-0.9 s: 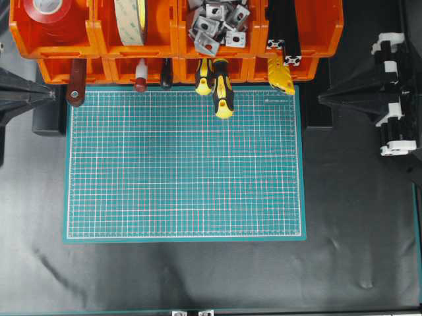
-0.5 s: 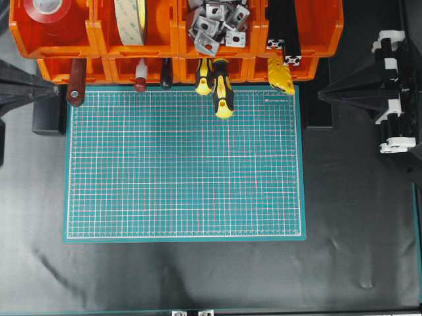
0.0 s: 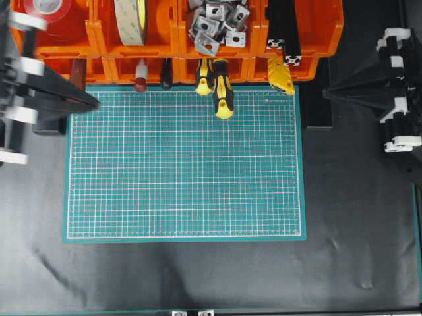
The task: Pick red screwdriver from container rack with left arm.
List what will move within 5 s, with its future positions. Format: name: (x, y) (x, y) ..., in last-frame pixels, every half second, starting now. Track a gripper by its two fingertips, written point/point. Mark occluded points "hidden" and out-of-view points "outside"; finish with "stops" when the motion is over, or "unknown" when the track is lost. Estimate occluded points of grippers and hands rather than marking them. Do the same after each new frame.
red screwdriver: (142, 55) (142, 55) (142, 55) (142, 55) (142, 55) (142, 55) (142, 55) (141, 69) (137, 110) (133, 150) (155, 169)
robot's left gripper: (101, 100)/(100, 106) (132, 115)/(130, 120) (145, 94)/(145, 99) (149, 92)/(149, 96) (150, 86)/(151, 109) (144, 64)/(148, 110) (143, 60)/(147, 105) (145, 73)/(146, 93) (149, 91)/(151, 108) (114, 159)/(115, 177) (143, 208)/(142, 224)
robot's right gripper: (330, 98)/(330, 90) (329, 100)/(329, 91) (331, 99)/(331, 90) (332, 109)/(331, 100) (333, 112)/(333, 104) (334, 113)/(333, 104) (334, 113)/(333, 104) (337, 113)/(336, 104) (341, 112)/(340, 104) (349, 112)/(348, 103) (362, 107)/(361, 98)

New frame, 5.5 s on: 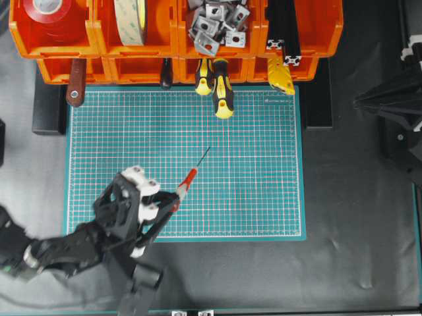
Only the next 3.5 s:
red screwdriver: (188, 182) (194, 164) (196, 159) (196, 163) stops
robot's left gripper: (179, 195)/(175, 208) (190, 171)/(186, 185) (193, 167)/(189, 181) (198, 163)/(188, 206) (172, 146)/(172, 200) (81, 104)/(82, 166) (23, 70)/(20, 130) (22, 74)/(17, 132)

